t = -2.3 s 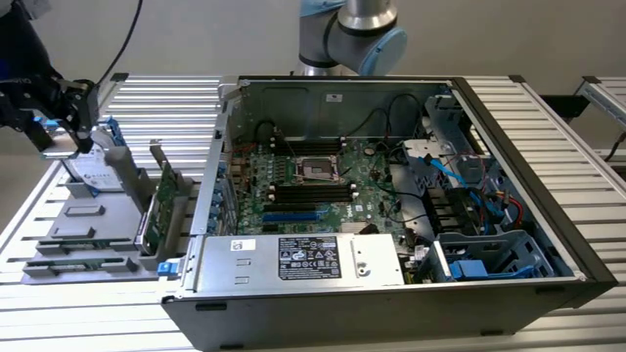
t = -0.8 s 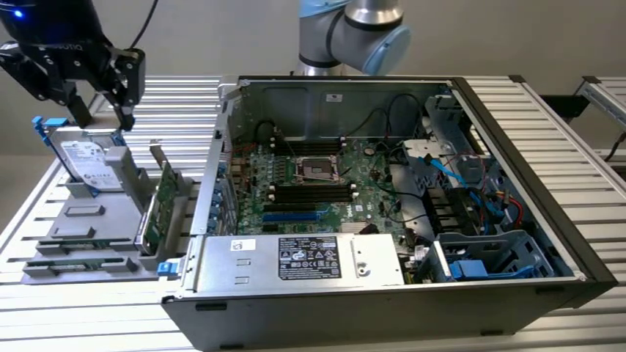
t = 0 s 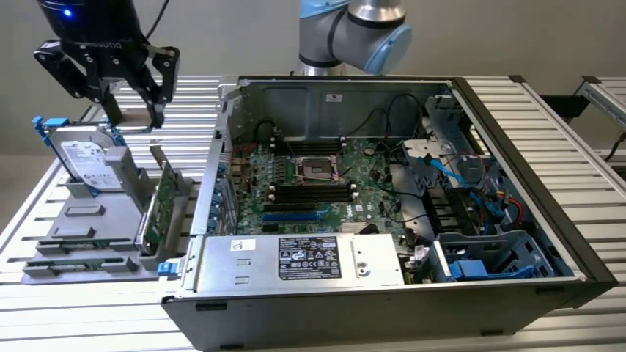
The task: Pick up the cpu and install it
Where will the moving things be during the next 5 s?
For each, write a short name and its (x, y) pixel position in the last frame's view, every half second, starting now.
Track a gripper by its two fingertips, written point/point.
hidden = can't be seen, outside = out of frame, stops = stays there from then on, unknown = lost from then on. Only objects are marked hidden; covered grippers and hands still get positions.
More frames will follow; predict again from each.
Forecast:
square silver CPU: (134, 120) (153, 119) (172, 116) (192, 113) (210, 111) (228, 108) (246, 107) (263, 107) (280, 107) (296, 108) (308, 110)
gripper: (160, 125)/(124, 124) (179, 123)/(143, 122) (197, 120)/(162, 119) (214, 118)/(180, 117) (232, 116)/(198, 115) (249, 114)/(216, 113) (265, 113)/(233, 112) (282, 112)/(250, 111) (297, 112)/(266, 111) (312, 113)/(282, 112) (324, 114)/(295, 113)

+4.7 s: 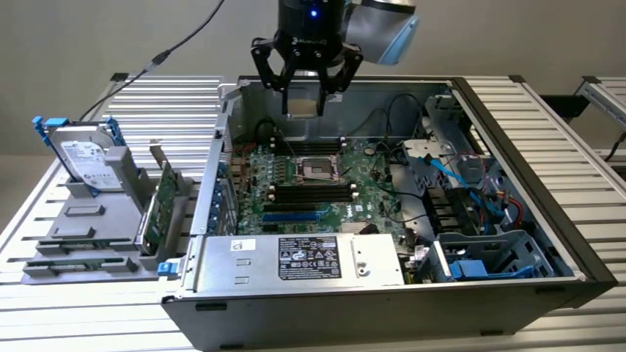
square silver CPU: (302, 109) (312, 110) (319, 112) (321, 115) (323, 117) (325, 119) (327, 122) (328, 126) stops
gripper: (318, 113)/(288, 112) (328, 115)/(299, 114) (333, 116)/(305, 115) (335, 115)/(308, 114) (338, 118)/(310, 116) (339, 122)/(312, 120) (340, 127)/(313, 123) (340, 131)/(314, 127) (340, 135)/(315, 130) stops

